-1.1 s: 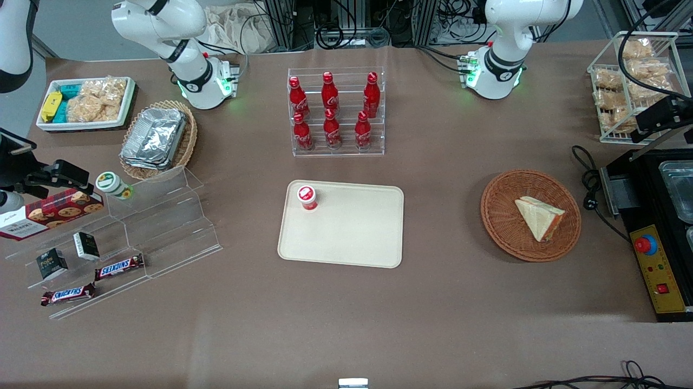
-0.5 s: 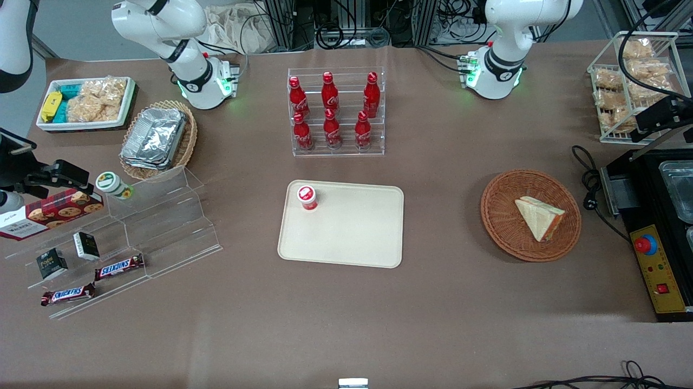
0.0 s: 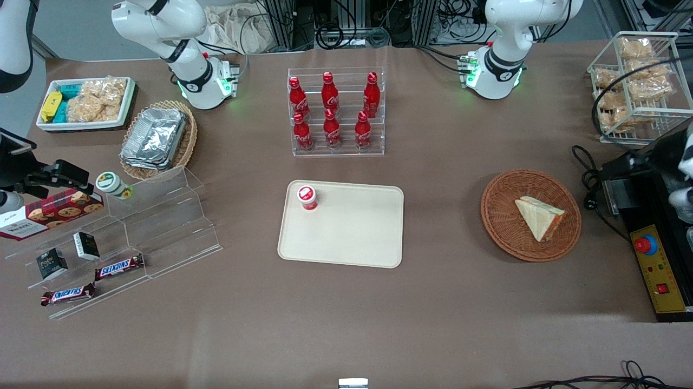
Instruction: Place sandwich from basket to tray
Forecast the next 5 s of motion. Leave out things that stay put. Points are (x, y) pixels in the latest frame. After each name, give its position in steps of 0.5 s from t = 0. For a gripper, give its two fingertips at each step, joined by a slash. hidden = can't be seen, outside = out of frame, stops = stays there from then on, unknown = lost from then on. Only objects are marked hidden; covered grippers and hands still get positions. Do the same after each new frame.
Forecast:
triangular wrapped sandwich: (539, 217) (539, 217) (539, 217) (539, 217) (543, 223) (534, 195) (523, 161) hidden hidden hidden hidden
gripper: (602, 181)/(641, 177) (563, 213)/(595, 208) (544, 226)/(572, 220) (535, 227)/(560, 222) (546, 230)/(554, 228) (570, 221)/(578, 219) (555, 162)/(566, 161) (455, 158)/(465, 156) (402, 199)/(411, 198) (385, 221)/(393, 221) (378, 226)/(394, 225)

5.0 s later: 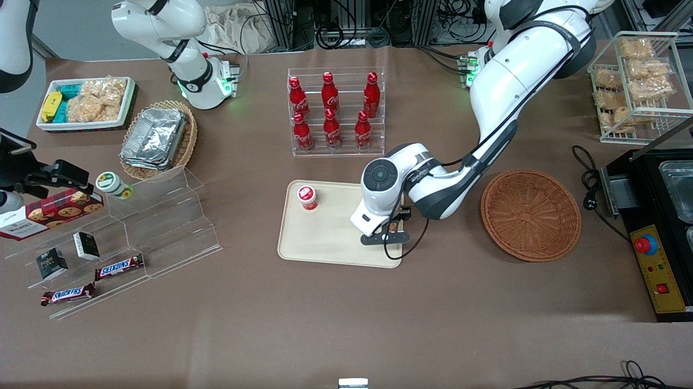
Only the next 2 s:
gripper: (376, 227)/(395, 225) (388, 245)/(420, 235) (435, 230)/(469, 212) (500, 199)/(540, 185) (569, 175)/(612, 167)

